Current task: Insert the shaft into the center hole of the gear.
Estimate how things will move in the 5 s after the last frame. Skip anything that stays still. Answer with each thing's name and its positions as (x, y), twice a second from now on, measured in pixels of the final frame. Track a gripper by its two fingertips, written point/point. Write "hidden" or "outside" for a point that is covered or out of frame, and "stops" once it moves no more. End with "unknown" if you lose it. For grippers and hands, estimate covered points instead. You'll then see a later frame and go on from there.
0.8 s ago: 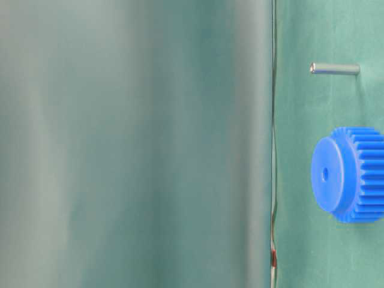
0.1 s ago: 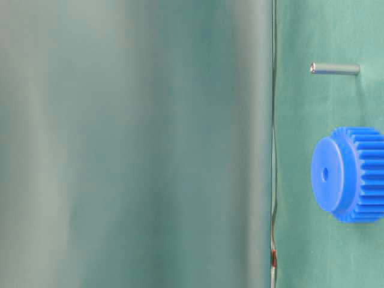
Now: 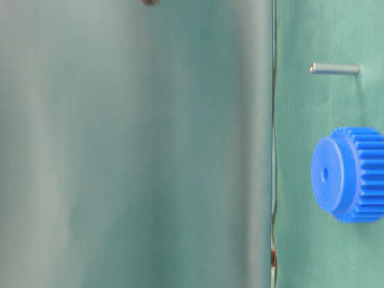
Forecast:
metal shaft: (335, 69) (335, 69) (335, 69) (335, 69) (308, 76) (274, 102) (275, 162) (291, 182) (299, 177) (303, 175) (305, 176)
black robot gripper: (151, 4)/(148, 2) (260, 54)/(244, 53) (319, 74)/(297, 73) (325, 74)/(313, 74) (294, 81)/(288, 81) (258, 105)/(252, 104) (258, 166)/(253, 164) (274, 187)/(270, 185) (282, 183)/(278, 180) (286, 182)/(281, 180) (288, 183)/(283, 181)

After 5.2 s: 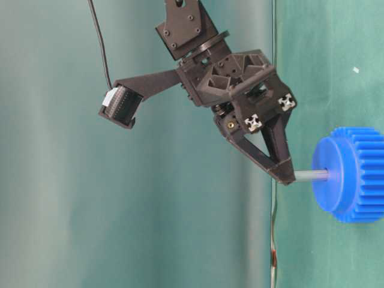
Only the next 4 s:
metal shaft: (307, 176) (307, 176) (339, 175) stops
black robot gripper: (289, 184)/(284, 181) (289, 184)/(284, 181) (322, 181)/(316, 179) (322, 181)/(317, 179) (311, 183)/(296, 176) (235, 152)/(224, 146) (166, 82)/(162, 80) (140, 25)/(137, 24) (146, 19)/(143, 17)

